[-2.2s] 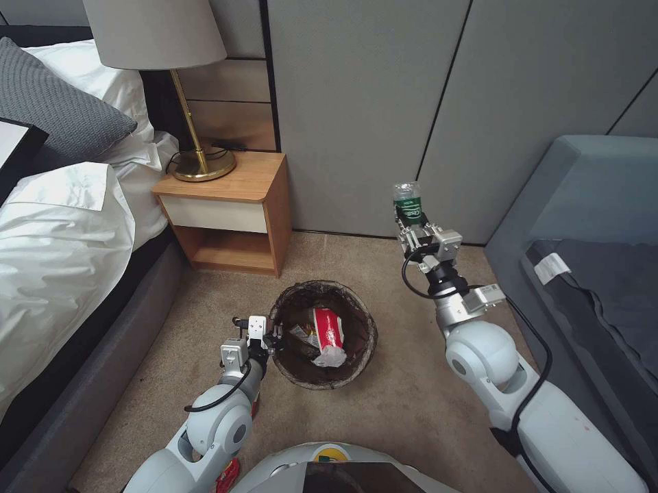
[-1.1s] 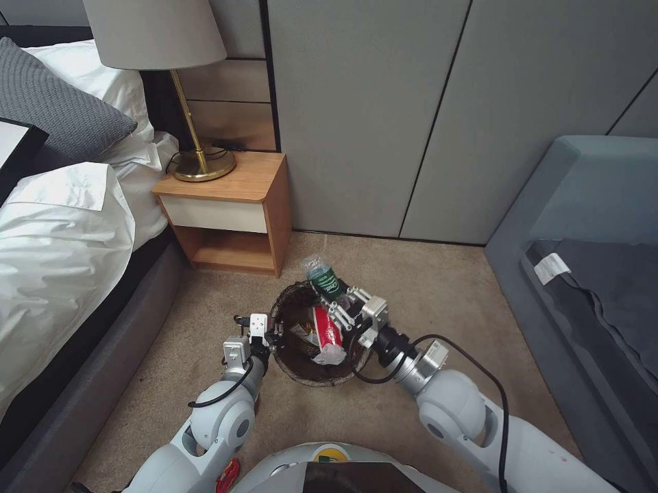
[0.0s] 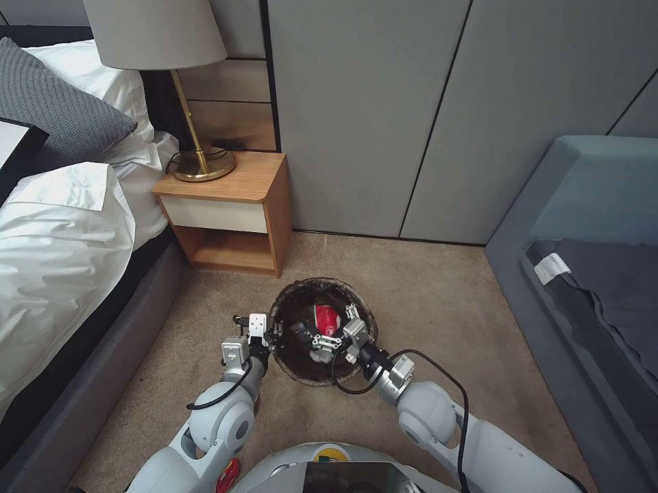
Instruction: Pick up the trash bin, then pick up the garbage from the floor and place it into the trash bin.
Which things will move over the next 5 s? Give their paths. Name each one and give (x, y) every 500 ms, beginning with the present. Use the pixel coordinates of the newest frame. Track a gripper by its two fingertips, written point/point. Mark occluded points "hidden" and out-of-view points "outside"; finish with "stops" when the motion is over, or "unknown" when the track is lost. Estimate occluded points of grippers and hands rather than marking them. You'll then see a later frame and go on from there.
round trash bin with black liner: (324, 332) (324, 332) (320, 330) (315, 327) (309, 325) stops
plastic bottle with green label: (304, 331) (301, 333) (298, 331) (293, 329) (289, 326) (285, 325) stops
crumpled brown paper bag: hidden hidden hidden hidden hidden hidden hidden hidden (381, 341) (416, 356) (418, 357)
flattened red and white paper cup: (251, 403) (251, 403) (251, 403) (249, 402) (248, 400) (247, 399) (252, 395) (275, 382) (314, 374) (342, 372) (343, 373)
robot's left gripper: (283, 311)/(284, 311) (284, 311)/(285, 311) (285, 311)/(286, 311) (277, 307)/(278, 307) (266, 304)/(267, 304) stops
robot's right gripper: (329, 292)/(304, 315) (330, 296)/(300, 324) (361, 254)/(325, 273) (473, 243)/(425, 245) (467, 286)/(422, 283) (466, 289)/(421, 285) stops

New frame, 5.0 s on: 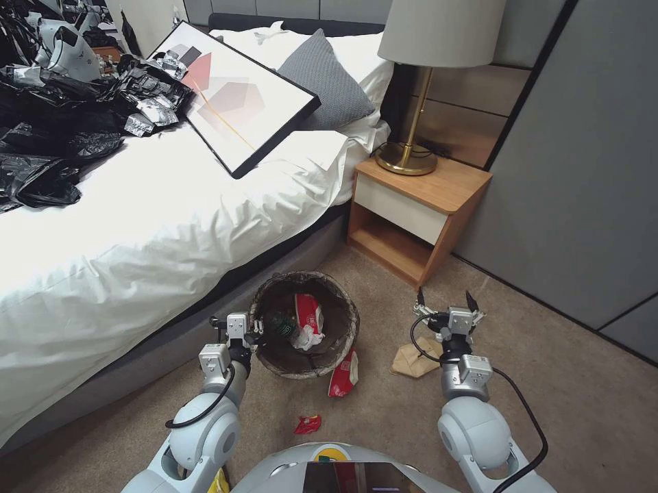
robot's right gripper: (463, 290)/(418, 286) (467, 297)/(423, 290) (456, 319)/(419, 306) (448, 341)/(415, 325) (451, 359)/(418, 343) (441, 363)/(409, 346) (431, 365)/(400, 350) (425, 363)/(394, 349) (418, 360)/(400, 352) (411, 353)/(408, 352) (410, 349)/(410, 349)

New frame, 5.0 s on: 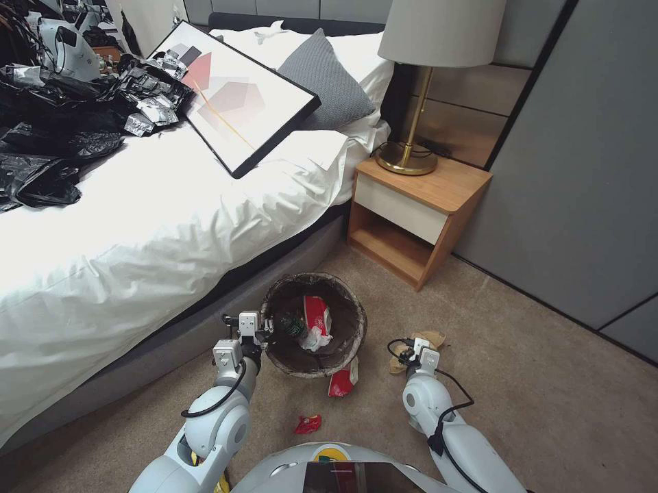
round trash bin with black liner: (314, 326) (314, 328) (315, 330) (317, 333) (318, 334) (317, 332) (322, 336) stops
plastic bottle with green label: (291, 325) (292, 327) (294, 330) (296, 333) (295, 334) (294, 331) (298, 334) stops
crumpled brown paper bag: (415, 351) (429, 318) (434, 272) (417, 230) (381, 225) (356, 258) (338, 296) (335, 320) (329, 331) (324, 328) (322, 328)
robot's left gripper: (273, 306)/(274, 306) (273, 307)/(274, 307) (275, 310)/(276, 310) (278, 311)/(279, 311) (277, 314)/(278, 314) (277, 310)/(279, 310) (282, 314)/(283, 314) stops
robot's right gripper: (410, 349)/(410, 349) (414, 338)/(414, 338) (427, 272)/(427, 272) (412, 232)/(411, 232) (376, 239)/(375, 239) (353, 271)/(353, 271) (335, 312)/(335, 312) (332, 328)/(332, 329) (341, 317)/(325, 333) (353, 308)/(321, 338) (437, 246)/(392, 256)

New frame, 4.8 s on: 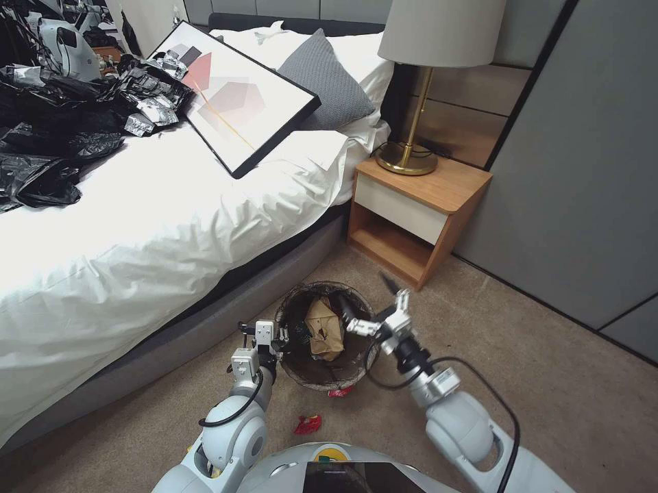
round trash bin with black liner: (328, 336) (324, 335) (320, 334) (318, 334) (317, 334) (316, 335) (316, 334) (316, 333) (316, 333) (311, 330) (311, 330)
plastic bottle with green label: (301, 334) (297, 333) (294, 333) (292, 334) (290, 335) (288, 336) (289, 335) (288, 333) (289, 333) (284, 330) (284, 330)
crumpled brown paper bag: (324, 329) (320, 328) (315, 327) (314, 327) (312, 327) (311, 328) (311, 327) (311, 325) stops
flattened red and white paper cup: (343, 373) (343, 373) (343, 373) (355, 376) (370, 379) (385, 382) (388, 383) (386, 371) (385, 365) stops
robot's left gripper: (287, 315)/(288, 315) (283, 314)/(284, 314) (277, 314)/(278, 314) (273, 314)/(274, 314) (273, 315)/(274, 315) (273, 315)/(274, 315) (274, 316)/(275, 315) (274, 314)/(275, 314) (274, 314)/(276, 314) (269, 312)/(270, 312) (269, 311)/(270, 311)
robot's right gripper: (382, 271)/(344, 293) (483, 251)/(436, 251) (479, 278)/(434, 276) (466, 280)/(423, 278) (463, 281)/(420, 280) (462, 280)/(419, 279) (462, 280)/(420, 278) (460, 279)/(418, 277) (460, 279)/(418, 277) (456, 285)/(416, 282) (434, 316)/(401, 310)

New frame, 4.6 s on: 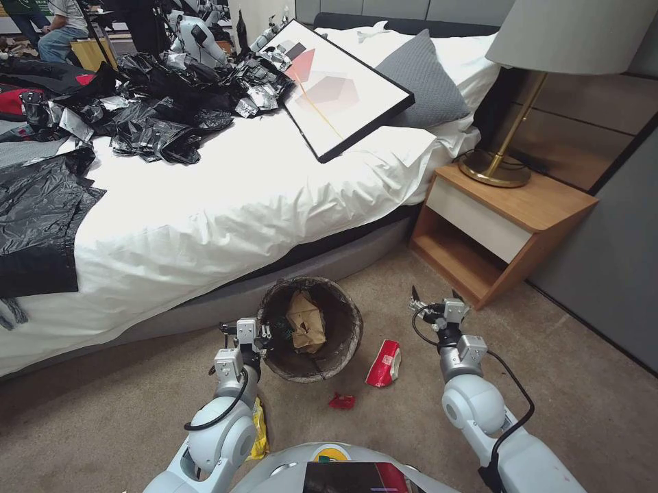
round trash bin with black liner: (309, 330) (311, 330) (313, 330) (313, 328) (314, 328) (315, 328) (317, 328) (317, 330) (320, 335) stops
plastic bottle with green label: (283, 330) (285, 330) (286, 328) (287, 326) (288, 326) (289, 326) (291, 327) (291, 329) (294, 336) stops
crumpled brown paper bag: (305, 323) (307, 323) (309, 322) (310, 320) (311, 320) (311, 321) (314, 321) (314, 323) (316, 329) stops
flattened red and white paper cup: (385, 365) (385, 365) (385, 365) (385, 365) (385, 365) (385, 365) (389, 366) (394, 355) (412, 301) (405, 247) (368, 246)
robot's left gripper: (268, 312)/(269, 312) (270, 311)/(271, 311) (272, 311)/(273, 311) (273, 309)/(274, 309) (274, 309)/(275, 309) (275, 309)/(276, 309) (276, 309)/(277, 309) (277, 310)/(278, 310) (280, 315)/(281, 315) stops
robot's right gripper: (451, 291)/(413, 287) (432, 320)/(399, 314) (415, 342)/(385, 334) (408, 352)/(379, 342) (401, 352)/(375, 342) (404, 361)/(383, 354) (399, 360)/(395, 359) (399, 355)/(399, 355) (420, 292)/(420, 292) (418, 233)/(417, 233) (369, 235)/(369, 235)

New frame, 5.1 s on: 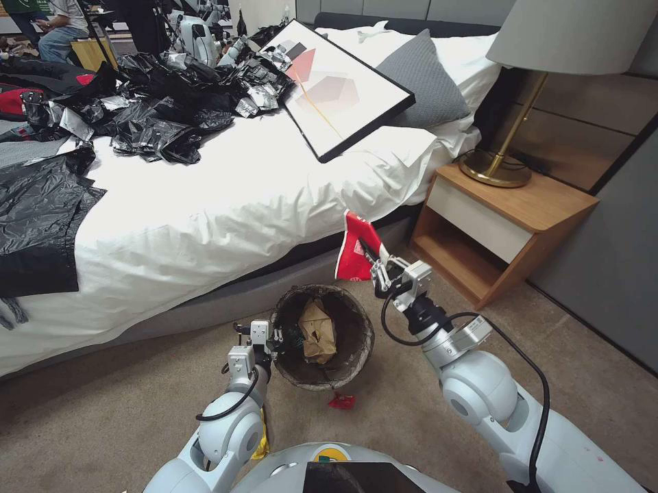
round trash bin with black liner: (322, 337) (322, 335) (323, 334) (324, 333) (324, 333) (322, 333) (318, 331) (313, 330) stops
plastic bottle with green label: (295, 338) (296, 336) (296, 334) (297, 333) (295, 333) (294, 332) (290, 330) (286, 329) stops
crumpled brown paper bag: (318, 331) (318, 330) (319, 329) (320, 328) (320, 325) (318, 324) (314, 322) (311, 320) stops
flattened red and white paper cup: (360, 249) (339, 281) (322, 307) (315, 313) (314, 345) (310, 351) (306, 349) (302, 347) stops
robot's right gripper: (366, 238)/(366, 238) (346, 260)/(346, 260) (326, 294)/(326, 294) (324, 295)/(314, 303) (333, 293)/(307, 314) (349, 278)/(316, 301) (401, 246)/(362, 258) (449, 241)/(406, 244) (464, 271)/(421, 271) (457, 273)/(414, 272) (456, 274)/(413, 273)

